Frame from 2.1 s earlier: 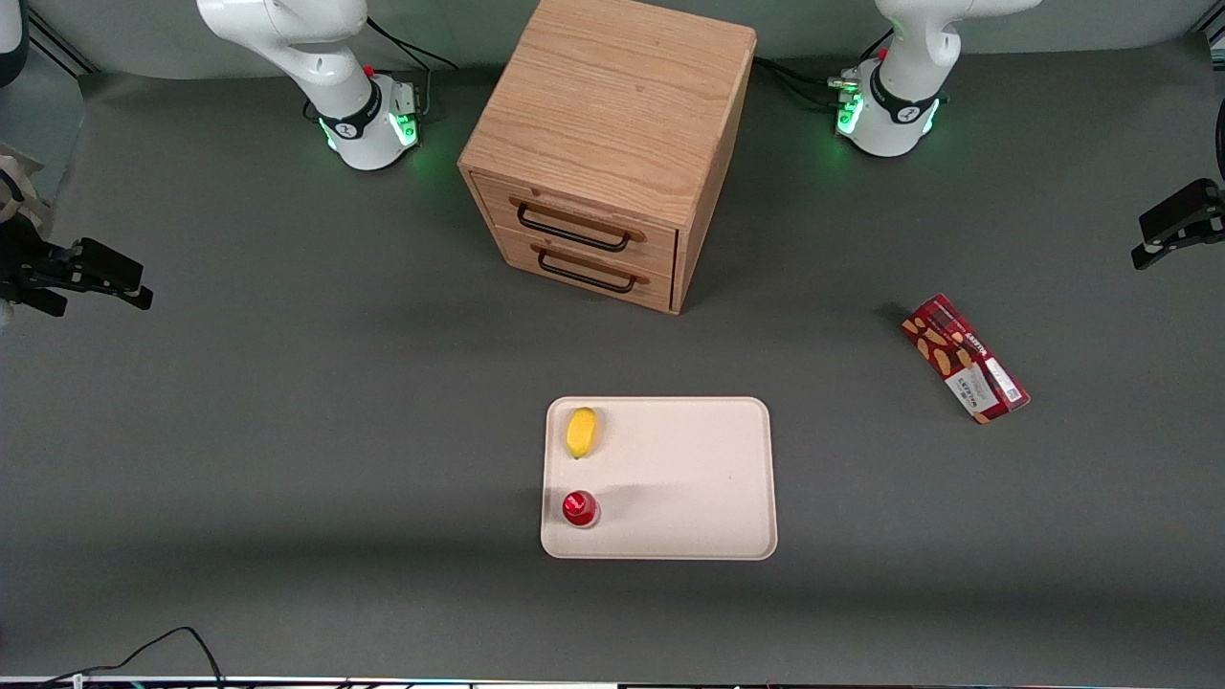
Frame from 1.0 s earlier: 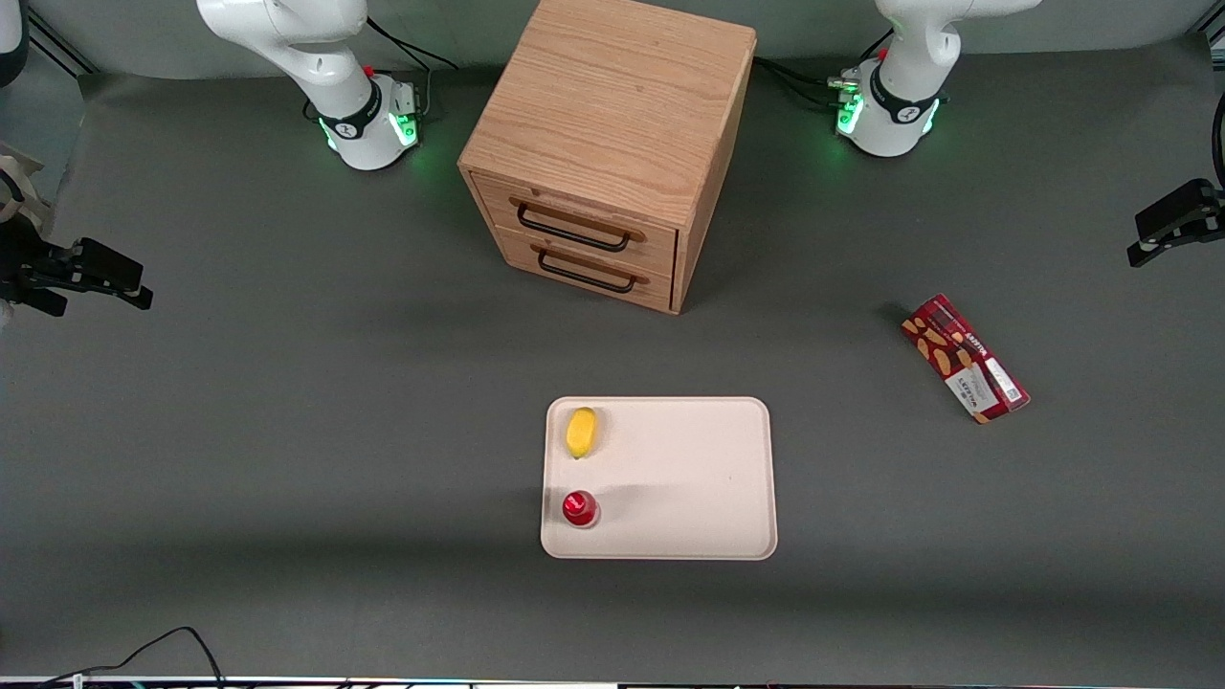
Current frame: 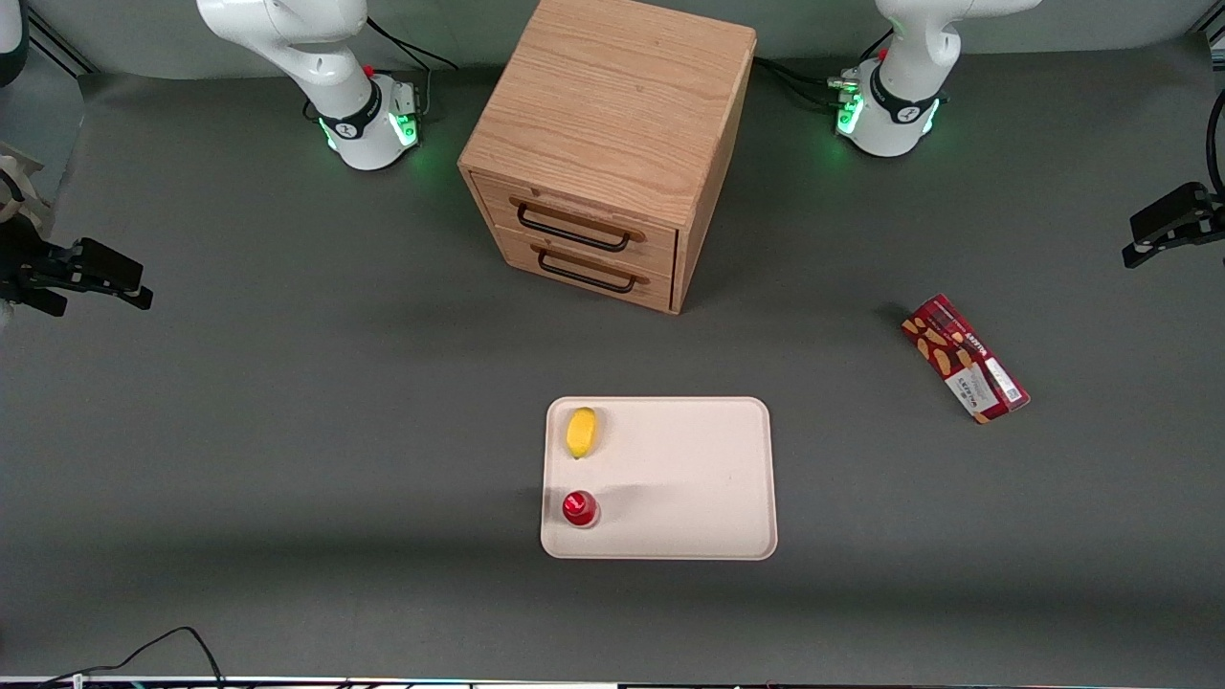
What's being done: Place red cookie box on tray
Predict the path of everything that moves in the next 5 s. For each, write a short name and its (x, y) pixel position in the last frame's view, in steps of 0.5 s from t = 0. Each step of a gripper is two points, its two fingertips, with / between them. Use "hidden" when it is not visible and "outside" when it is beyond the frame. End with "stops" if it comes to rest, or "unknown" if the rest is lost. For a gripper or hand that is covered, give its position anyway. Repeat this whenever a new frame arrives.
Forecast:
red cookie box: (965, 360) (965, 360) (965, 360) (965, 360) (965, 360) (965, 360) (963, 359) (962, 358) (1000, 360) (1061, 355) (1127, 343)
gripper: (1129, 260)/(1223, 268) (1118, 262)/(1210, 269) (1070, 301)/(1148, 305) (1010, 321)/(1073, 320) (976, 346)/(1033, 339) (954, 366)/(1007, 358) (949, 355)/(995, 347) (965, 353)/(973, 352) (991, 361)/(997, 360) (1067, 355)/(1075, 353) (1127, 327)/(1136, 327)

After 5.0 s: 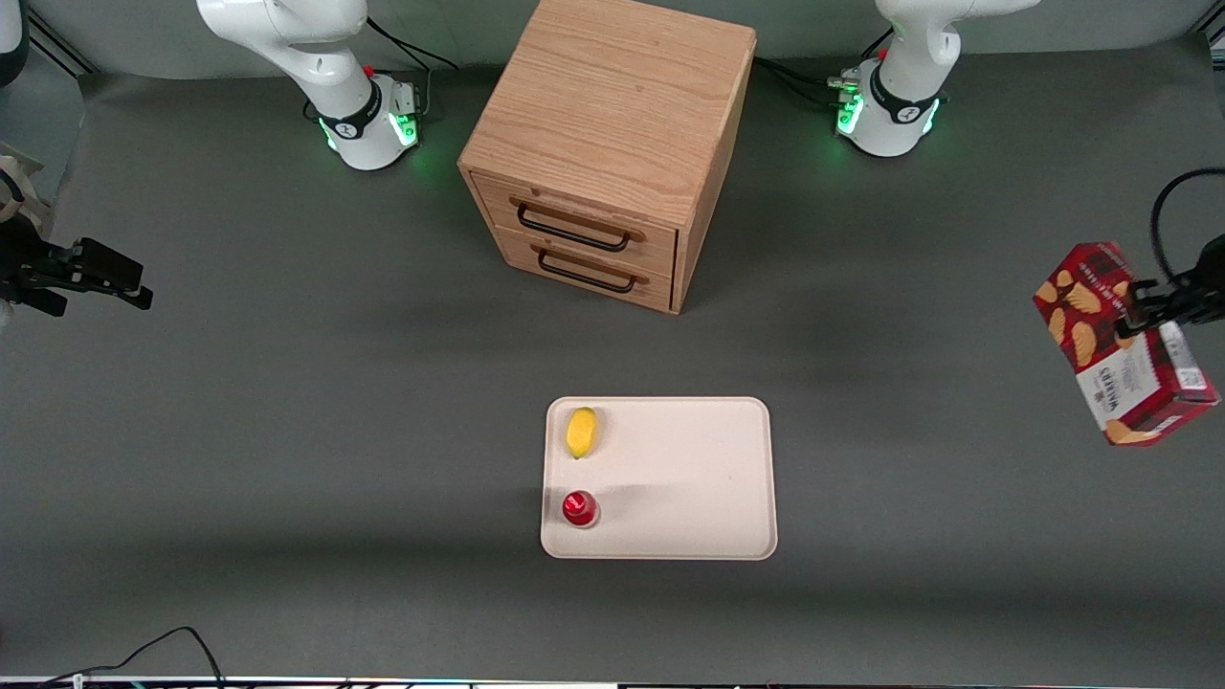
red cookie box: (1125, 344) (1149, 319) (1069, 321) (907, 332) (777, 380) (723, 423) (729, 452) (733, 468) (733, 461) stops
gripper: (1121, 331)/(1130, 331) (1152, 303)/(1162, 303) (1067, 305)/(1077, 306) (905, 316)/(914, 316) (766, 361)/(775, 361) (700, 415)/(708, 415) (727, 449)/(734, 450) (739, 460)/(745, 461) (740, 461)/(746, 461) (728, 455)/(745, 456) (715, 461)/(766, 465)

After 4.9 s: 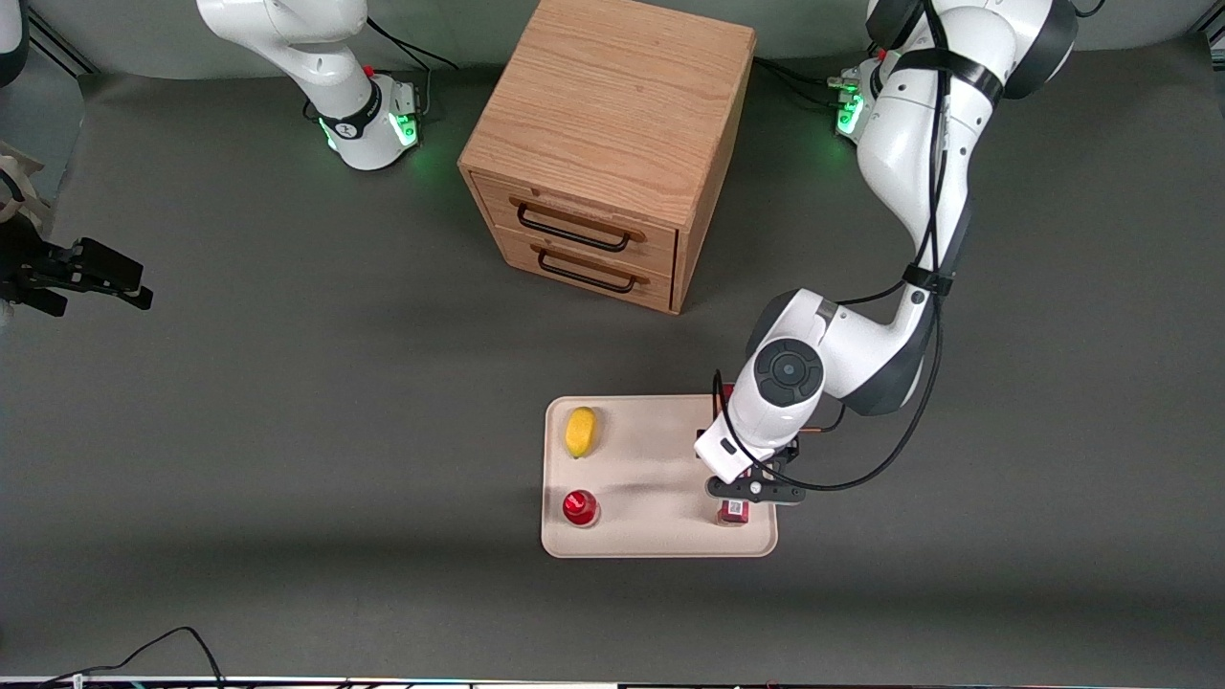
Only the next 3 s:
gripper: (716, 459)/(761, 462) (731, 471)/(795, 476) (840, 415)/(926, 424) (1016, 281)/(1127, 294) (1131, 228)/outside (1162, 231)/outside (1168, 231)/outside

